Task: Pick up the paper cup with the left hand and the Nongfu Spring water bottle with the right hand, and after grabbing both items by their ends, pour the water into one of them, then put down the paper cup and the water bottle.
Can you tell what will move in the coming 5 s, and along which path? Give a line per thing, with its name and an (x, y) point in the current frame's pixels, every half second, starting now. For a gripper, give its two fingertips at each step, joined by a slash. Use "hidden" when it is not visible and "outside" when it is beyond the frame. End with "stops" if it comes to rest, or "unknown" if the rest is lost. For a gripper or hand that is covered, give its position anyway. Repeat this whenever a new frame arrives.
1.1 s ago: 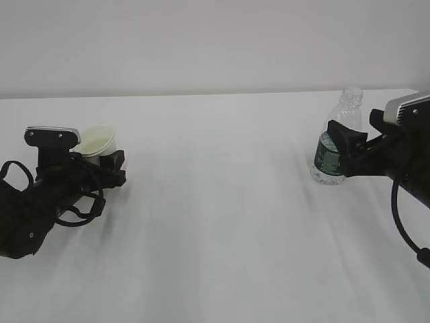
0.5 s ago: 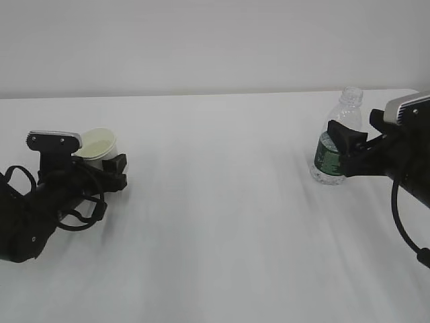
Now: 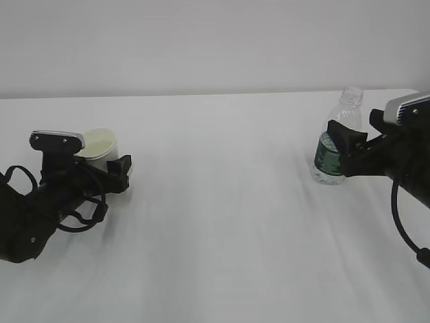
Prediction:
robot's left gripper: (94, 159)/(124, 160) (89, 150)/(120, 151) (83, 172)/(115, 174) (68, 168)/(102, 171) (40, 123)/(75, 123) outside/(26, 44) outside outside stops
robot's right gripper: (332, 129)/(369, 118) (332, 129)/(369, 118) (329, 126)/(366, 114) (339, 114)/(378, 101) (367, 114)/(410, 98) (413, 96)/outside outside outside stops

